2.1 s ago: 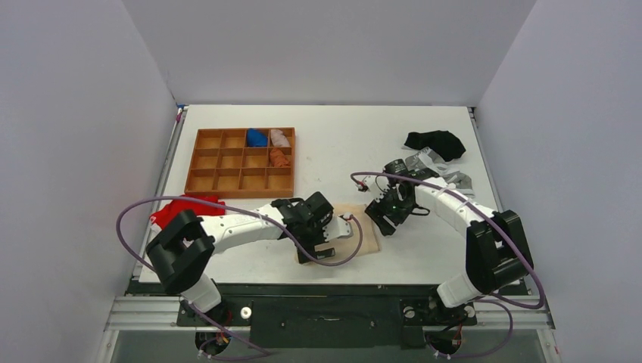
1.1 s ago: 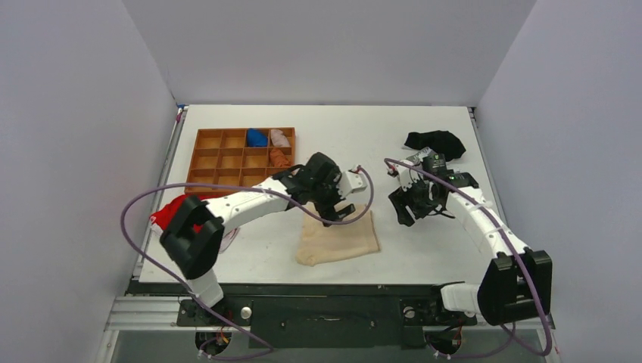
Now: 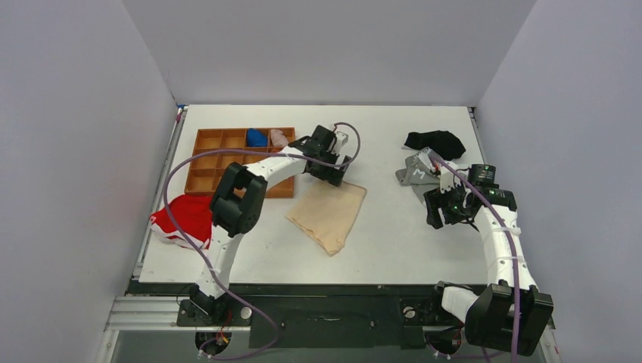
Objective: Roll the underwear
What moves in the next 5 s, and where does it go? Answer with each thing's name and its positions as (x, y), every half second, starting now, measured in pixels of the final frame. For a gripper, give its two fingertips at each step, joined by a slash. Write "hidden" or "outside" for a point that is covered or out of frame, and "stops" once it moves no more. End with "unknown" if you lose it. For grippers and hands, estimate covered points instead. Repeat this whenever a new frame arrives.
beige underwear: (328, 214) (328, 214) (330, 214) (347, 214) (359, 215) (359, 215) (359, 215) (355, 221) (350, 229) (349, 236) (349, 234)
robot's left gripper: (319, 174)/(341, 185) (327, 182)/(342, 205) (316, 206)/(325, 232) (344, 216)/(352, 243) (371, 201)/(389, 219) (333, 177)/(352, 194) (331, 181)/(346, 194) (337, 187)/(341, 190) (317, 209)/(322, 213) (301, 215)/(316, 232) (278, 203)/(294, 226)
robot's right gripper: (429, 221)/(447, 213) (428, 221)/(446, 212) (428, 221)/(446, 212) (429, 221)/(447, 212) (434, 220)/(453, 212) (432, 219)/(451, 211) (418, 224)/(434, 212) (402, 229)/(414, 215) (403, 229)/(415, 215) (387, 241)/(395, 225) (383, 240)/(391, 226)

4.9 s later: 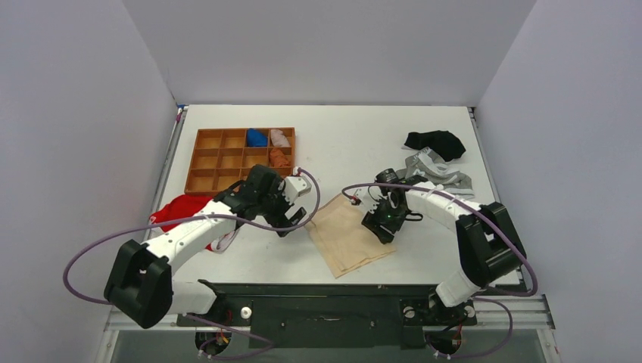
beige underwear: (349, 236) (351, 226) (351, 223) (351, 223) (351, 223) (351, 223) (350, 224) (350, 225) (352, 226) (349, 234) (349, 235)
robot's left gripper: (280, 204)/(296, 227) (278, 199)/(291, 226) (312, 208)/(316, 234) (319, 212)/(321, 232) (321, 212)/(323, 231) (322, 208)/(324, 226) (321, 214)/(323, 226) (322, 220)/(322, 221) (328, 219)/(329, 220) (326, 239)/(326, 240) (322, 231)/(324, 259)
robot's right gripper: (383, 241)/(390, 227) (382, 208)/(390, 194) (382, 193)/(392, 179) (395, 222)/(406, 210) (396, 224)/(406, 212) (395, 225)/(406, 213) (396, 226)/(406, 214) stops

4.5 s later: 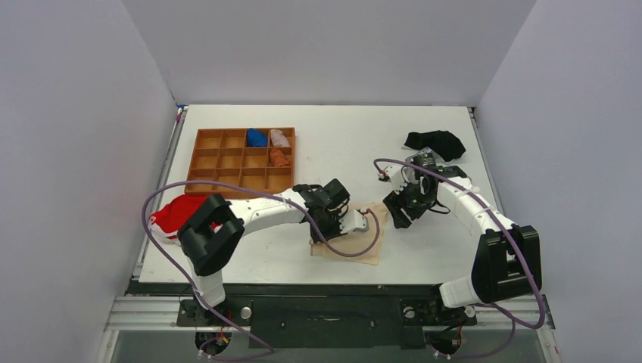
robot's left gripper: (325, 240)/(325, 242) (322, 230)/(324, 258) (312, 229)/(314, 258) (318, 229)/(319, 255) (317, 237)/(317, 257) (320, 247)/(320, 249) (323, 233)/(323, 235) stops
robot's right gripper: (396, 226)/(407, 214) (395, 230)/(405, 219) (396, 232)/(405, 220) (396, 232)/(405, 220) (396, 233)/(405, 221) (395, 233)/(403, 222) (393, 233)/(400, 220) (381, 253)/(384, 237) (371, 257)/(373, 239) (368, 259)/(370, 242) (370, 251)/(372, 238)

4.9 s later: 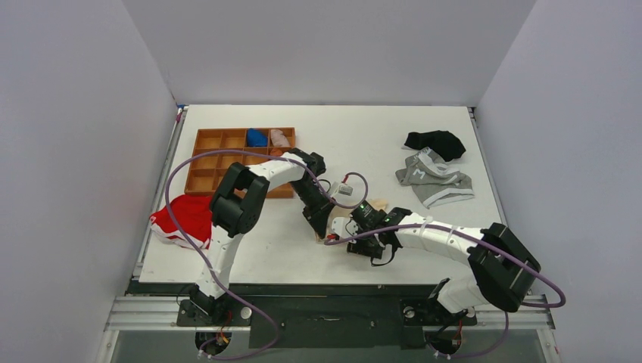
beige underwear: (355, 227) (352, 229) (350, 232) (353, 231) (357, 226) (361, 223) (365, 221) stops
robot's left gripper: (324, 237)/(324, 237) (322, 239)/(323, 239) (315, 244)/(315, 245) (321, 229)/(321, 230) (323, 222)/(323, 223) (326, 216)/(326, 217) (325, 210)/(330, 215) (324, 209)/(332, 220) (324, 206)/(330, 220) (329, 203)/(334, 220) (336, 209)/(339, 227)
robot's right gripper: (370, 251)/(372, 238) (372, 250)/(373, 247) (371, 249)/(371, 247) (377, 241)/(377, 238) (379, 229)/(379, 226) (380, 225)/(380, 223) (384, 227)/(385, 225) stops

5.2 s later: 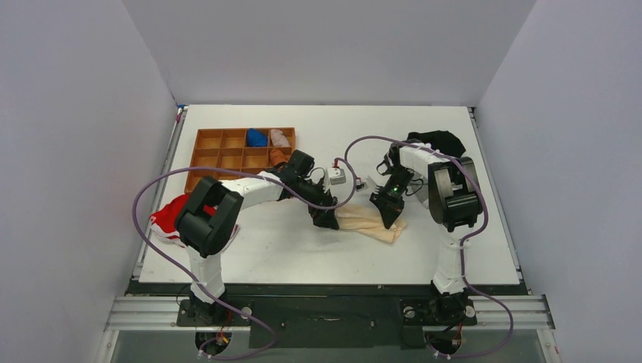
robot's left gripper: (336, 209)/(340, 228) (337, 212)/(341, 230) (338, 217)/(340, 227) (338, 223)/(338, 224) (335, 228)/(336, 229) (338, 224)/(339, 225) (337, 221)/(338, 222) (338, 218)/(339, 219) (341, 211)/(342, 212) (341, 211)/(344, 214) (339, 204)/(351, 217)

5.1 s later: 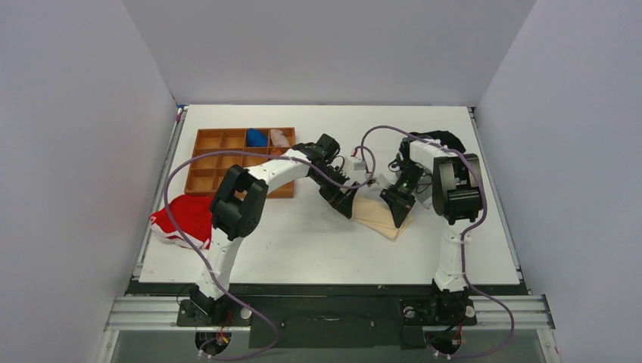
robot's left gripper: (339, 204)/(351, 217) (333, 200)/(346, 215) (326, 195)/(341, 211) (325, 182)/(344, 195) (323, 184)/(345, 197) (321, 182)/(342, 197) (318, 182)/(340, 195) (322, 180)/(343, 191) (342, 185)/(359, 201) (390, 212)/(399, 228) (388, 216)/(403, 226)
robot's right gripper: (396, 227)/(397, 226) (396, 227)/(397, 225) (397, 224)/(398, 222) (399, 216)/(402, 212) (397, 221)/(401, 217) (396, 218)/(401, 215) (396, 211)/(401, 206) (394, 217)/(398, 212) (414, 210)/(427, 203) (445, 212)/(462, 210) (451, 214)/(468, 213)

